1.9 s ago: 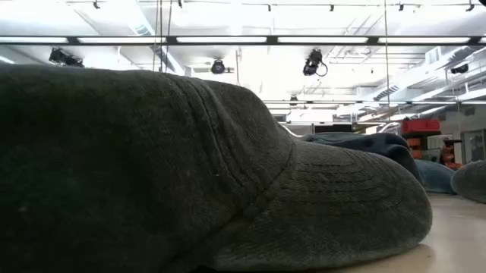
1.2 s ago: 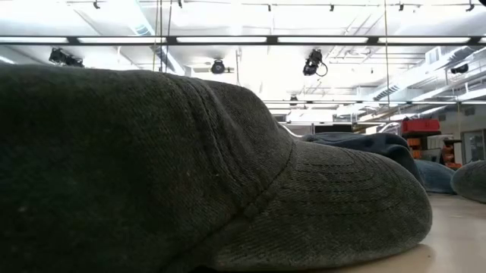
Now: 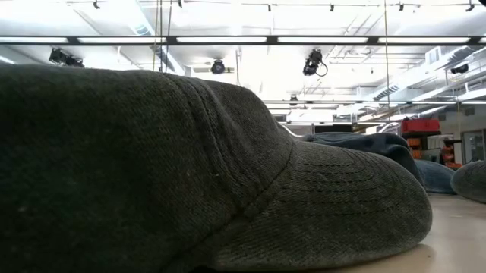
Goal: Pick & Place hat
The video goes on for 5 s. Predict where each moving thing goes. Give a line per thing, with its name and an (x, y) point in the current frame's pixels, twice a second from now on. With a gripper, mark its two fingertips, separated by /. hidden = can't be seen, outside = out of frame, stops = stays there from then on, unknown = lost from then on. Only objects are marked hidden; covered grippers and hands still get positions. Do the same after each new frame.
robot's left gripper: outside outside outside outside outside outside (166, 2)/outside outside outside stops
robot's right gripper: outside outside outside outside outside outside outside (418, 11)/(413, 16) (380, 57)/(369, 66) (363, 93)/(344, 101) (346, 166)/(330, 161)

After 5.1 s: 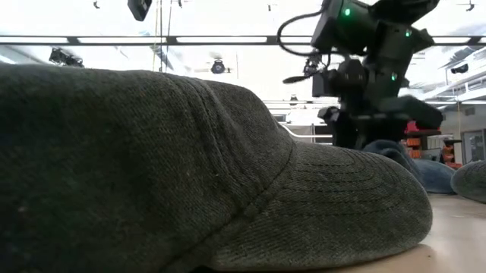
blue denim cap: (377, 168) (380, 171) (358, 140) (347, 121) (335, 102) (323, 124) (317, 111) (320, 101) (324, 99) (329, 110) (333, 121)
robot's right gripper: (350, 177)/(334, 172) (346, 187)/(345, 186) (332, 112)/(332, 112) (327, 23)/(327, 23) (322, 71)/(322, 71) (304, 108)/(304, 108) (300, 102)/(300, 102) (305, 58)/(305, 59) (312, 88)/(311, 88) (315, 108)/(315, 110) (312, 98)/(312, 100)

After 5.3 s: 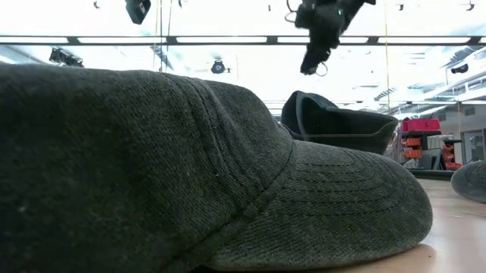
blue denim cap: hidden hidden hidden hidden hidden hidden hidden hidden (91, 102) (160, 48) (202, 33)
robot's left gripper: outside outside (119, 26)/(114, 13) outside outside outside outside (45, 137)/(45, 137) (107, 84)/(106, 84) (176, 22)/(175, 22) (204, 17)/(204, 17)
robot's right gripper: (301, 66)/(300, 70) (287, 17)/(280, 27) (311, 35)/(304, 42) (303, 30)/(297, 38) (303, 31)/(297, 38) (302, 30)/(296, 38) (298, 27)/(292, 35) (298, 28)/(292, 35) (298, 28)/(292, 35) (263, 17)/(259, 24) (234, 1)/(231, 10)

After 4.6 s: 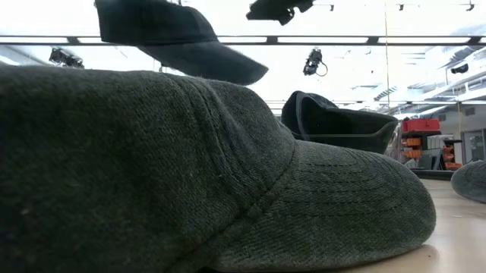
blue denim cap: (336, 127) (336, 127) (336, 127) (336, 128) (336, 128) (336, 129) (338, 134) (342, 144) (347, 146) stops
blue denim cap: (174, 37) (203, 33) (206, 32) (214, 34) (252, 34) (289, 47) (316, 82) (326, 110) (334, 115) (340, 115) (340, 115)
clear plastic bin: (334, 150) (334, 150) (334, 150) (334, 150) (334, 150) (334, 150) (334, 150) (335, 150) (341, 151) (346, 152) (346, 152)
robot's left gripper: (181, 25)/(180, 24) (208, 16)/(208, 16) (220, 9)/(220, 9) (220, 12)/(220, 10) (218, 15)/(220, 10) (218, 15)/(219, 10) (218, 16)/(219, 10) (217, 17)/(218, 11) (217, 17)/(218, 11) (216, 16)/(217, 9) (211, 19)/(216, 14)
robot's right gripper: (252, 7)/(249, 15) (234, 2)/(230, 11) (233, 4)/(230, 11) (240, 31)/(240, 31) (261, 47)/(261, 47) (298, 3)/(298, 3) (316, 63)/(316, 63) (333, 89)/(333, 89) (339, 113)/(339, 113) (340, 108)/(337, 107) (323, 55)/(320, 56)

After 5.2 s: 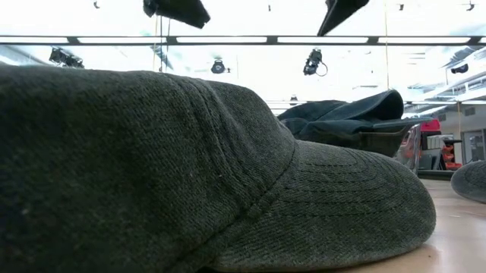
dark green cap: hidden hidden hidden hidden hidden hidden (245, 112) (213, 48) (178, 89) hidden hidden
robot's left gripper: (204, 25)/(209, 20) (184, 2)/outside (192, 19)/(195, 6) (200, 95)/(202, 91) (206, 178)/(205, 185) (215, 200)/(215, 201) (233, 90)/(233, 90) (202, 10)/(203, 10) (175, 68)/(175, 68) (178, 104)/(179, 104) (178, 123)/(183, 126)
robot's right gripper: (323, 33)/(319, 36) (349, 10)/(339, 21) (399, 7)/(375, 30) (450, 4)/(411, 35) (446, 9)/(409, 38) (446, 7)/(408, 37) (445, 5)/(407, 35) stops

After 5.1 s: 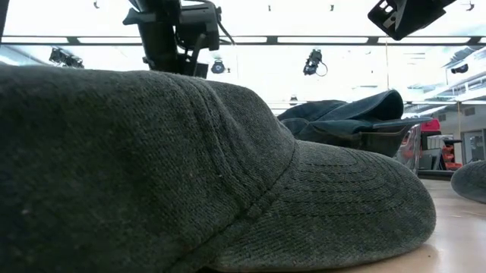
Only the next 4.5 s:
dark green cap: (189, 177) (189, 177) (189, 177) (189, 177) (189, 177) (189, 177) (190, 178) (194, 183) (222, 79) (216, 39)
robot's left gripper: (178, 122)/(184, 126) (193, 95)/(201, 98) (215, 38)/(223, 34) (220, 27)/(223, 15) (233, 58)/(237, 44) (229, 62)/(230, 38) (200, 141)/(197, 138) (204, 141)/(204, 141) (236, 8)/(236, 8) (201, 12)/(201, 12)
robot's right gripper: (443, 2)/(405, 32) outside/(404, 29) outside/(404, 30) outside/(403, 29) outside/(401, 25) outside/(401, 26) outside/(401, 25) outside/(400, 25) outside/(400, 24) outside/(398, 20)

